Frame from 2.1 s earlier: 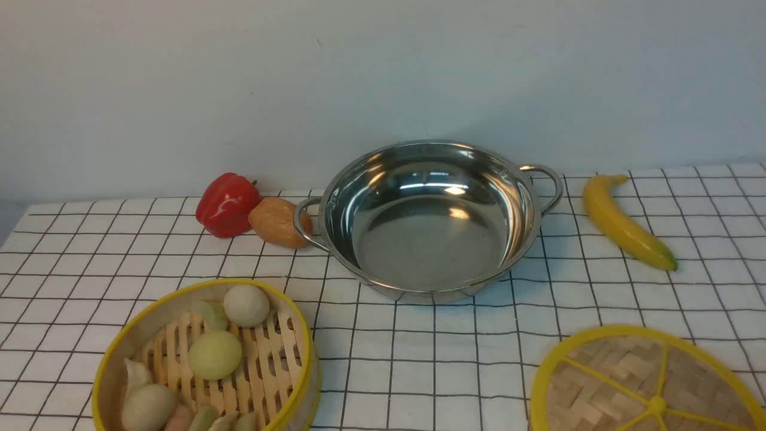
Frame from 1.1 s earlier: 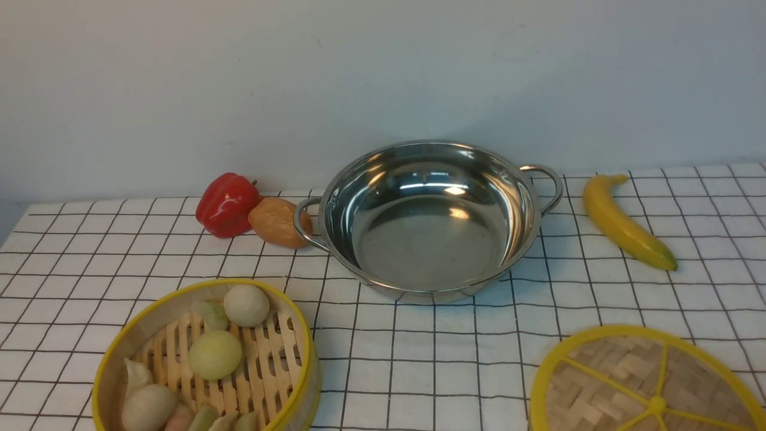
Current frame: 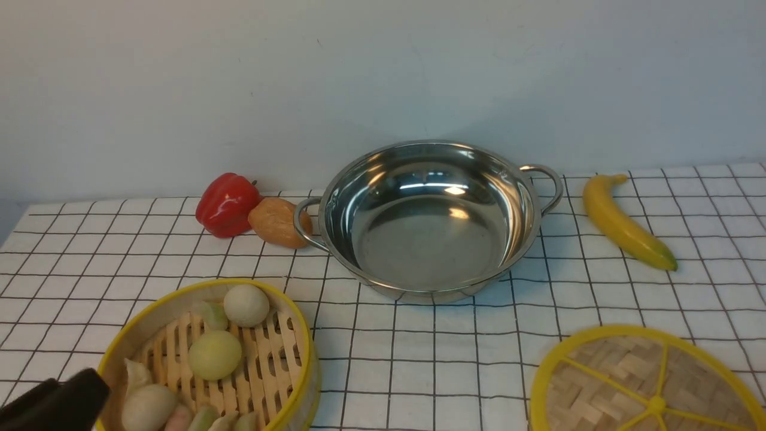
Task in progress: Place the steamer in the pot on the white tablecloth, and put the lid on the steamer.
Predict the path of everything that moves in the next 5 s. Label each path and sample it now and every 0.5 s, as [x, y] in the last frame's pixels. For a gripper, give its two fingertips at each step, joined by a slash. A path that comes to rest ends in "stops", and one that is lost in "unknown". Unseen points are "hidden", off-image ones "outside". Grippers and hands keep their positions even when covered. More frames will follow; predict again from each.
robot's left gripper: [58, 393]/[89, 385] [151, 377]/[183, 387] [159, 350]/[189, 355] [266, 350]/[294, 360] [294, 358]/[324, 356] [315, 361]/[345, 358] [310, 336]/[340, 331] [280, 333]/[311, 331] [277, 356]/[304, 356] [284, 360]/[312, 360] [297, 359]/[304, 358]

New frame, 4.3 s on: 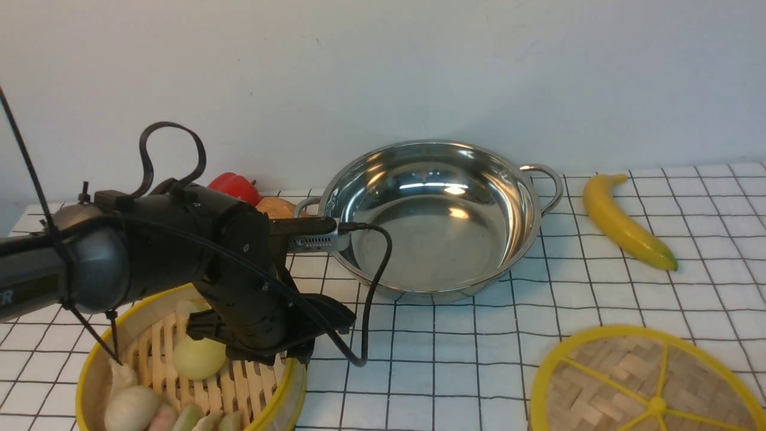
bamboo steamer basket with food: [191, 370] [191, 369] [191, 367] [183, 353] [160, 321] [155, 278] [191, 257] [227, 205] [286, 172] [349, 169] [412, 166]
robot's left gripper: [281, 357]/[310, 356] [289, 358]/[310, 358] [298, 359]/[303, 359] [286, 364]/[291, 364] [237, 300]/[247, 302] [225, 244]/[235, 247] [243, 249]/[251, 254] [285, 202]/[294, 210] [328, 186]/[335, 195] [401, 182]/[406, 192] [429, 196]/[432, 206]

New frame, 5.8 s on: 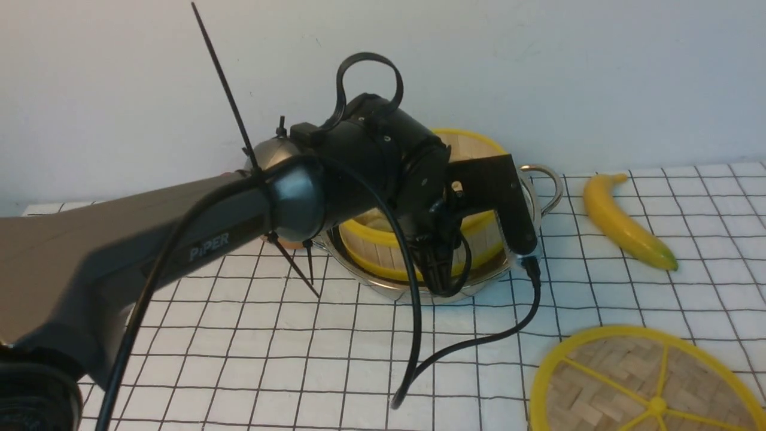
bamboo steamer basket with food: [426, 206] [428, 216] [430, 217] stops
robot's left gripper: [441, 235]/[443, 245] [442, 247]/[444, 257] [443, 247]/[445, 257] [442, 248]/[445, 258] [438, 236]/[446, 263] [437, 237]/[446, 266] [430, 227]/[444, 271] [425, 222]/[444, 270] [353, 111]/[390, 161] [323, 72]/[371, 121] outside/[277, 38]

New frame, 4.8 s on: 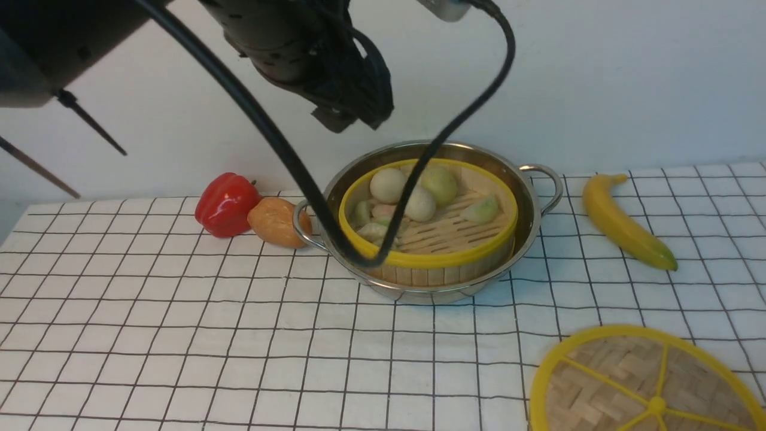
robot's left gripper: [296, 58]/[349, 103] outside outside/[11, 331] outside outside stops
robot's right gripper: outside outside outside outside outside outside outside [747, 355]/outside [681, 367]/[701, 356] [665, 406]/[690, 385] [645, 421]/[669, 401]

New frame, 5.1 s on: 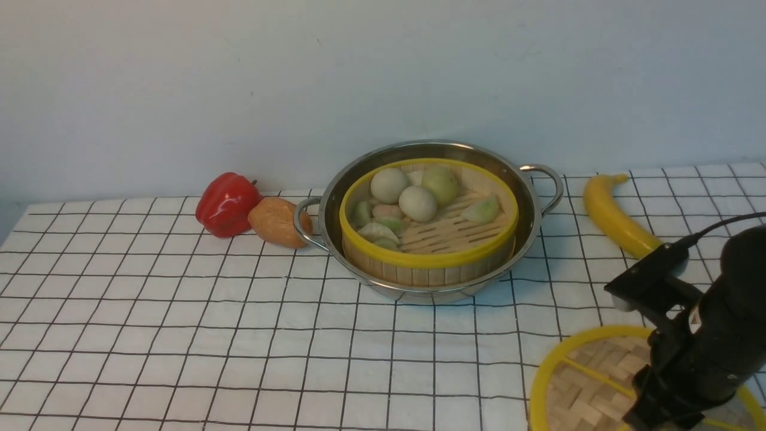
yellow-rimmed woven steamer lid: [651, 402] [641, 366] [586, 245] [492, 169] [444, 170] [436, 171] [434, 170] [430, 169] [437, 178] [437, 186] [435, 190]
robot's right gripper: [646, 420]/[667, 403] [650, 385]/[661, 376] [601, 208]/[612, 198] [494, 144]/[502, 134] [453, 163]/[459, 153] [443, 151]/[448, 140] [445, 154]/[450, 143] [439, 153]/[445, 142] [447, 155]/[453, 144] [439, 162]/[445, 151] [436, 173]/[441, 162]

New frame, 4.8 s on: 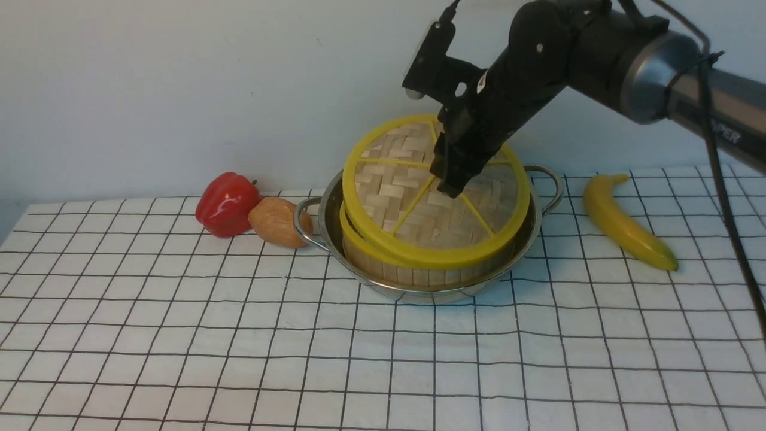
yellow-rimmed woven steamer lid: [437, 190] [433, 189] [429, 201] [429, 208] stops
robot's right gripper: [439, 171]/[444, 160] [434, 168]/[438, 158] [428, 179]/[432, 169] [426, 183]/[431, 172] [427, 127]/[446, 83] outside outside outside outside outside outside

